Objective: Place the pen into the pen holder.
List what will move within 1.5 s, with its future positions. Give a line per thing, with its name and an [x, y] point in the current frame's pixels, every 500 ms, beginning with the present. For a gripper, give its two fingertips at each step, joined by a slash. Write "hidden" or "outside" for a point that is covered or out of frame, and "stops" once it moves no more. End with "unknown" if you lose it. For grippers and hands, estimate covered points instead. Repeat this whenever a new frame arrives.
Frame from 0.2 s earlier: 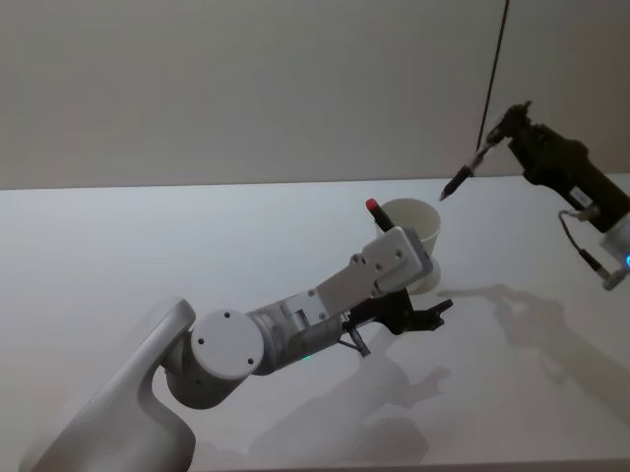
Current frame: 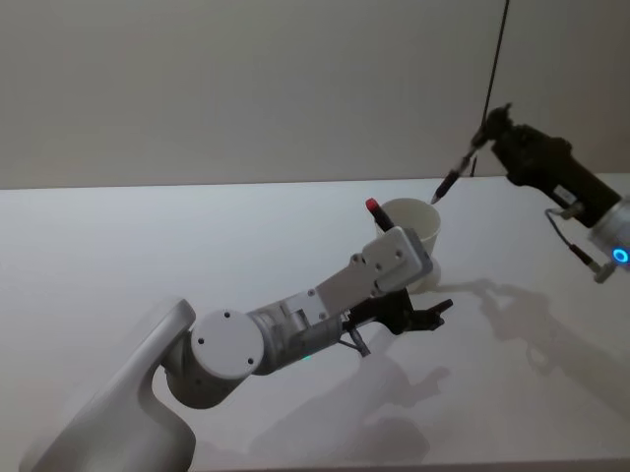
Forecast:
black and clear pen: [460, 168] [427, 187] [411, 224] [397, 240]
robot's right gripper: [486, 124]/[492, 122] [441, 145]/[446, 142] [411, 168]/[421, 161] [398, 175]/[426, 156]

